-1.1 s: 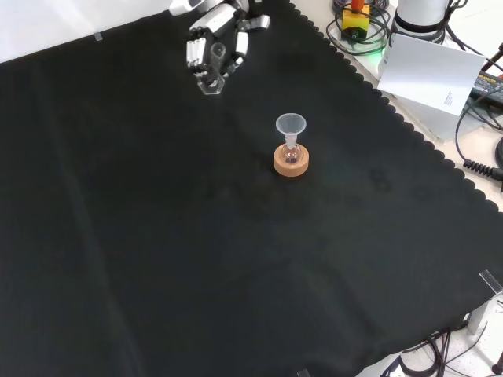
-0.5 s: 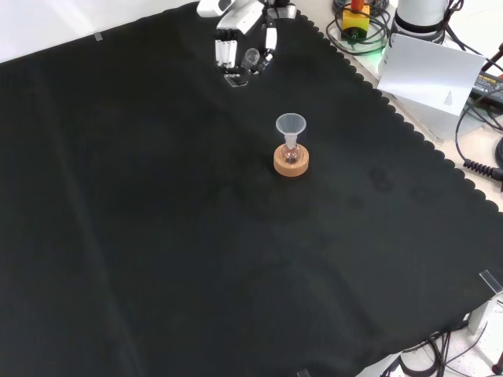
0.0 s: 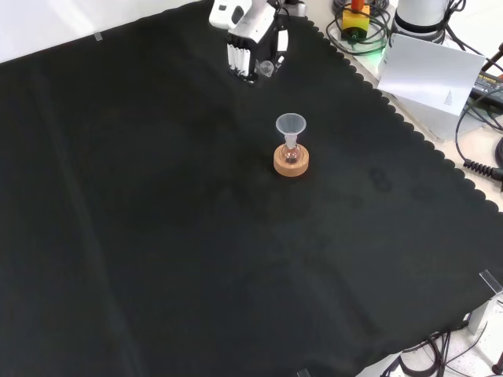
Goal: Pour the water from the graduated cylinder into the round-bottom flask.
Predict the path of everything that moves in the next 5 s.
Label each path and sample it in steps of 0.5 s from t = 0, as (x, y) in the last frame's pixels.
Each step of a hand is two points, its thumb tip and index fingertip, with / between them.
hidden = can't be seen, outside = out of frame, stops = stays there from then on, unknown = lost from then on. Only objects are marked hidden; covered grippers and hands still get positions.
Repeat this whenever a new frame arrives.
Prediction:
clear graduated cylinder: (256, 69) (262, 75) (266, 78) (270, 80) (276, 82) (280, 85) (280, 87) stops
white five-fingered robot hand: (274, 69)/(254, 78) (280, 76)/(261, 88) (282, 78)/(264, 91) (285, 80)/(267, 95) (289, 81)/(272, 96) (291, 83)/(274, 99) stops

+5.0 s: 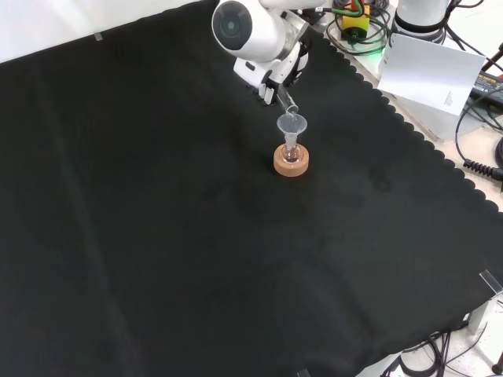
clear graduated cylinder: (281, 90) (281, 91) (280, 92) (280, 92) (279, 91) (277, 90) (280, 91) (280, 90) (276, 84) (271, 79) (268, 77)
white five-fingered robot hand: (291, 83)/(273, 102) (291, 84)/(273, 104) (290, 84)/(273, 104) (290, 84)/(273, 104) (289, 83)/(271, 104) (288, 82)/(270, 103) (290, 83)/(273, 104) (291, 83)/(273, 103) (287, 78)/(270, 96) (285, 75)/(266, 92) (284, 75)/(264, 91)

